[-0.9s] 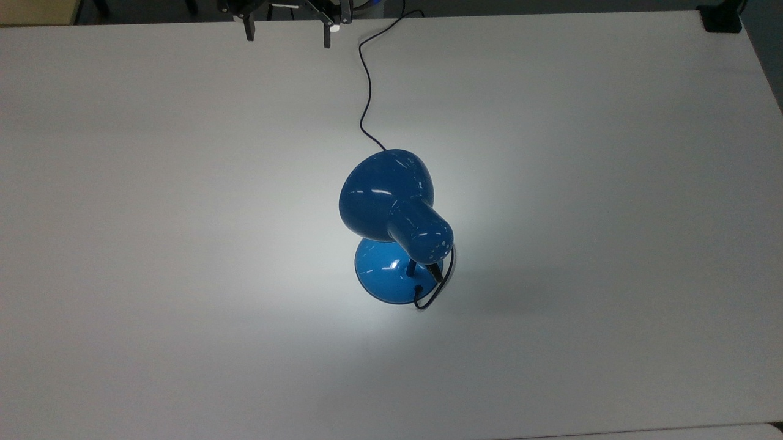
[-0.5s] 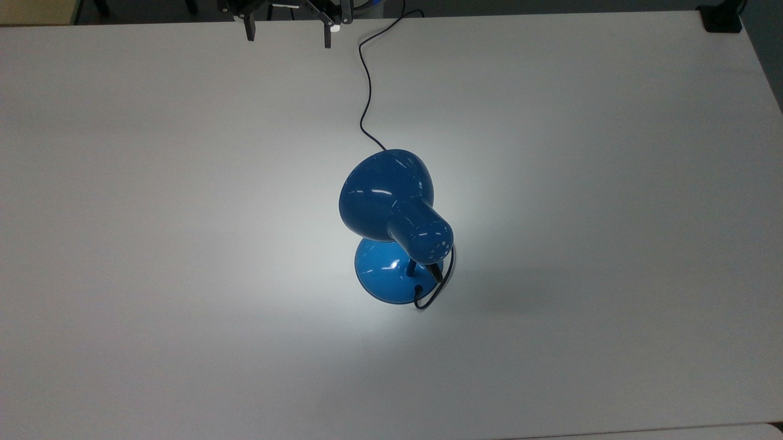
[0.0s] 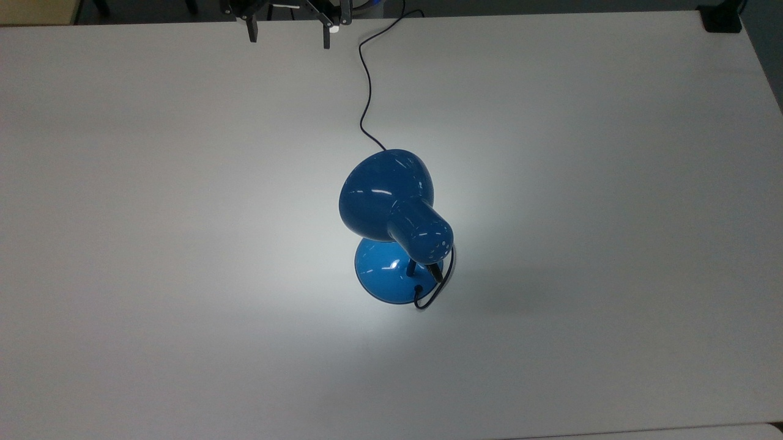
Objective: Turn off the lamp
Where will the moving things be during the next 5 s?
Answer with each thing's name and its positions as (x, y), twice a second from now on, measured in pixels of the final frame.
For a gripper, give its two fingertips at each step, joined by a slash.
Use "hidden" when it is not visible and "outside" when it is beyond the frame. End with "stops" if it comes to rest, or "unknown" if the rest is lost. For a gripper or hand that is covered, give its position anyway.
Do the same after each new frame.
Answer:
black robot gripper: (253, 40)/(327, 48) (283, 49)/(300, 50) (292, 54)/(298, 55) (302, 73)/(308, 74) (319, 106)/(325, 106) (345, 147)/(350, 147) (370, 179)/(375, 178) (381, 202)/(385, 201) (378, 215)/(383, 214) stops

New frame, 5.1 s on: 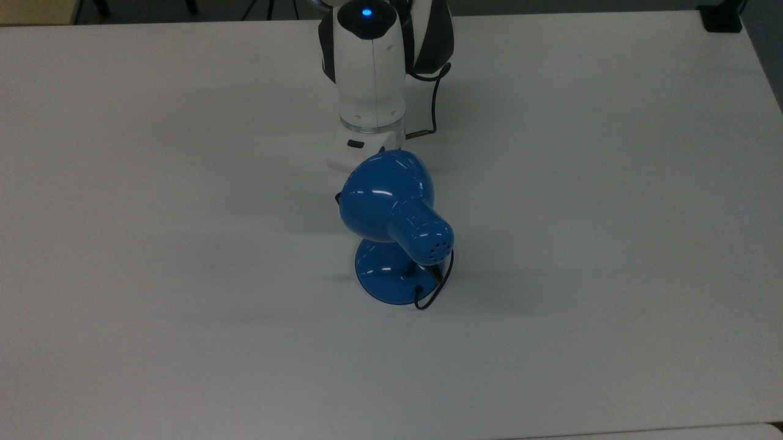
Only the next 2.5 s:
black robot gripper: (377, 221)/(382, 220) (370, 198)/(375, 197) (325, 125)/(332, 125) (300, 90)/(337, 91) (270, 58)/(334, 63) (251, 43)/(327, 50)

